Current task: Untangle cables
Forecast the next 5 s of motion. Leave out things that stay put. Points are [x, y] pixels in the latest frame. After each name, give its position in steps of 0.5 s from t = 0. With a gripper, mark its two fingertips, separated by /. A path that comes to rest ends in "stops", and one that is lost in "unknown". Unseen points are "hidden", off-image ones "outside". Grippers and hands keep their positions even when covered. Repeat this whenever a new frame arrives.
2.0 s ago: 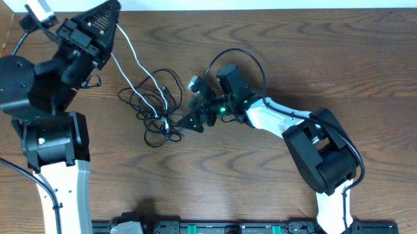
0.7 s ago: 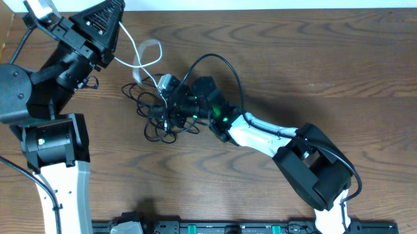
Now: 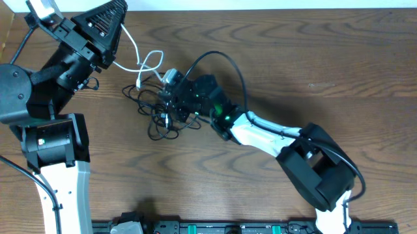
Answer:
white cable: [143, 62] [160, 64] [177, 67] [188, 74] [189, 84] [189, 92] [191, 93] [207, 96] [270, 99] [332, 102] [384, 105]
long black cable: [162, 114] [175, 117] [182, 118] [182, 118] [182, 118] [182, 118] [182, 118] [184, 118] [192, 116] [200, 115] [207, 114]
black USB cable: [153, 106] [167, 110] [175, 112] [175, 112] [175, 112] [175, 112] [175, 112] [176, 112] [181, 110] [187, 109] [191, 107]
robot's left gripper: [129, 10]/[129, 9] [145, 51]/[149, 42] [171, 65]/[172, 63] [185, 68]/[186, 66] [192, 73]/[193, 73] [199, 76]/[199, 75] [202, 77]/[203, 76] [202, 82]/[208, 72] [183, 86]/[197, 69] [163, 97]/[180, 80] [158, 103]/[177, 86]
robot's right gripper: [161, 93]/[161, 93] [170, 80]/[170, 80] [184, 74]/[184, 74] [189, 87]/[189, 87] [182, 100]/[187, 89] [181, 104]/[188, 89] [183, 102]/[188, 92] [188, 97]/[188, 97] [230, 80]/[230, 80] [311, 72]/[311, 72] [393, 87]/[393, 87]

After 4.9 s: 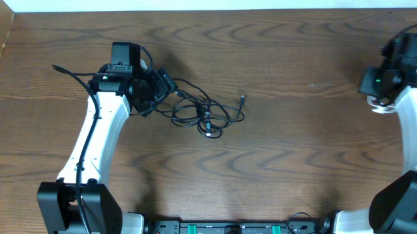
white cable: [382, 104] [391, 108] [401, 113] [407, 115] hidden [408, 112] stops
robot's left gripper: [158, 102]/[177, 85] [158, 104]/[177, 87] [158, 104]/[177, 87] [158, 106]/[177, 89] [158, 112]/[177, 95] [160, 119]/[177, 102] [164, 115]/[174, 99] [179, 117]/[187, 104] [179, 118]/[188, 105] [184, 114]/[187, 109] [184, 113]/[185, 112]
robot's right gripper: [379, 85]/[379, 85] [411, 98]/[411, 98] [383, 98]/[412, 115] [359, 76]/[389, 90] [289, 71]/[312, 75] [236, 93]/[258, 84] [219, 106]/[240, 93] [215, 110]/[235, 96] [214, 110]/[235, 96] [211, 111]/[228, 98] [202, 119]/[218, 101]

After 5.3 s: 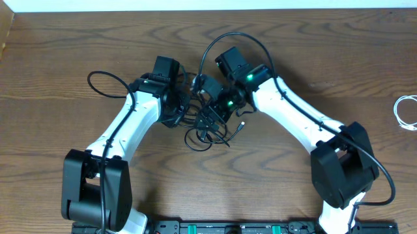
long black cable: [206, 122] [207, 122] [203, 110] [207, 105] [230, 116] [234, 122] [235, 125] [229, 126] [227, 125] [227, 125] [219, 130]
black USB cable: [190, 106] [190, 106] [169, 91] [131, 93] [118, 124] [137, 137] [150, 145] [154, 147] stops
robot's left gripper: [184, 114]/[185, 113] [184, 116]/[185, 115] [163, 76]/[164, 75] [64, 71]/[64, 70] [42, 108]/[42, 106] [87, 114]/[87, 113] [129, 106]/[129, 105] [144, 110]/[146, 108] [137, 130]/[151, 113] [132, 136]/[149, 120] [141, 143]/[157, 128]
robot's right gripper: [196, 127]/[209, 109] [206, 122]/[206, 122] [229, 112]/[229, 112] [264, 101]/[264, 101] [324, 106]/[324, 106] [316, 102]/[316, 102] [290, 100]/[300, 101] [257, 107]/[284, 102] [216, 142]/[228, 116] [209, 161]/[212, 135] [201, 171]/[199, 160]

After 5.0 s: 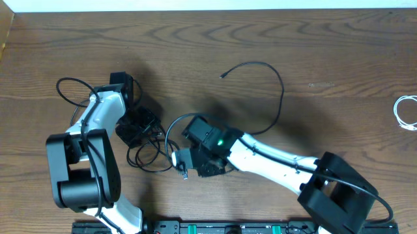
long black cable: [219, 130] [216, 131] [216, 131] [215, 127] [214, 127] [213, 124] [219, 116] [235, 106] [252, 104] [266, 108] [268, 108]
black USB cable: [154, 149] [152, 149] [144, 146] [140, 129] [139, 127] [136, 127] [134, 125] [140, 119] [142, 121] [154, 127] [168, 124]
robot's left gripper: [141, 142]/[157, 128] [146, 140]/[154, 132] [150, 136]/[151, 135] [141, 116]/[142, 115] [143, 114]/[144, 113] [148, 109]/[148, 108] [128, 110]/[128, 109] [119, 116]/[119, 115] [114, 123]/[114, 122] [98, 131]/[98, 130] [108, 132]/[117, 111]
robot's right gripper: [202, 170]/[199, 158] [200, 175]/[196, 157] [197, 175]/[192, 152] [193, 175]/[188, 148] [181, 172]/[179, 140] [182, 169]/[181, 148] [198, 143]/[198, 143] [233, 117]/[233, 117] [275, 102]/[275, 102] [307, 100]/[307, 100] [295, 99]/[295, 99]

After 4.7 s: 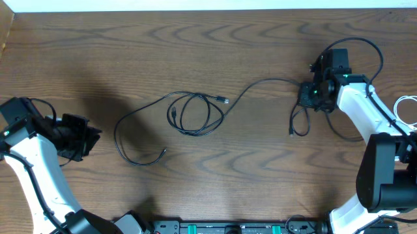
long black cable: [269, 107] [267, 108] [267, 108] [265, 108] [263, 107] [261, 112] [259, 119] [258, 120] [257, 119] [258, 119] [260, 122]
black USB cable: [168, 124] [168, 124] [168, 124] [166, 124] [144, 124] [123, 137] [125, 144] [129, 144] [129, 145] [130, 145] [135, 138]
robot's left gripper: [99, 134]/[100, 128] [129, 123]/[145, 104] [152, 128]/[172, 116] [158, 125]/[167, 120] [139, 113]/[140, 112] [71, 114]/[71, 112] [65, 119]/[65, 118] [119, 121]/[130, 107] [151, 132]/[168, 123] [159, 127]/[160, 126] [113, 70]/[114, 69]
robot's right gripper: [303, 99]/[303, 99] [291, 99]/[291, 99] [290, 100]/[290, 100] [290, 99]/[290, 99] [290, 100]/[290, 100] [281, 102]/[281, 102] [318, 103]/[318, 103] [311, 101]/[311, 101] [309, 101]/[309, 101] [308, 101]/[308, 101] [315, 103]/[315, 103]

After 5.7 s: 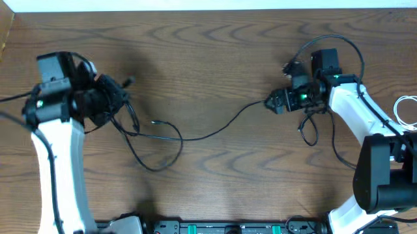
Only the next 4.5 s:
long black cable: [264, 126] [268, 127] [272, 129] [272, 129] [272, 128] [277, 127] [285, 122] [290, 114] stops
black USB cable: [143, 129] [157, 140] [172, 151] [172, 151] [171, 150] [174, 151] [179, 150] [181, 146] [197, 157] [196, 158]
robot's left gripper: [126, 95]/[127, 94] [149, 100]/[149, 99] [165, 106]/[166, 105] [167, 104]/[168, 103] [164, 106]/[165, 105] [168, 106]/[169, 105] [169, 105]/[170, 104] [165, 105]/[166, 104] [162, 106]/[163, 105] [149, 109]/[150, 108]
robot's right gripper: [268, 103]/[293, 98] [228, 129]/[238, 110] [201, 155]/[203, 129] [195, 156]/[196, 131] [189, 156]/[191, 129] [182, 167]/[184, 138] [199, 139]/[199, 139] [239, 110]/[239, 110] [267, 102]/[267, 102] [273, 102]/[273, 102]

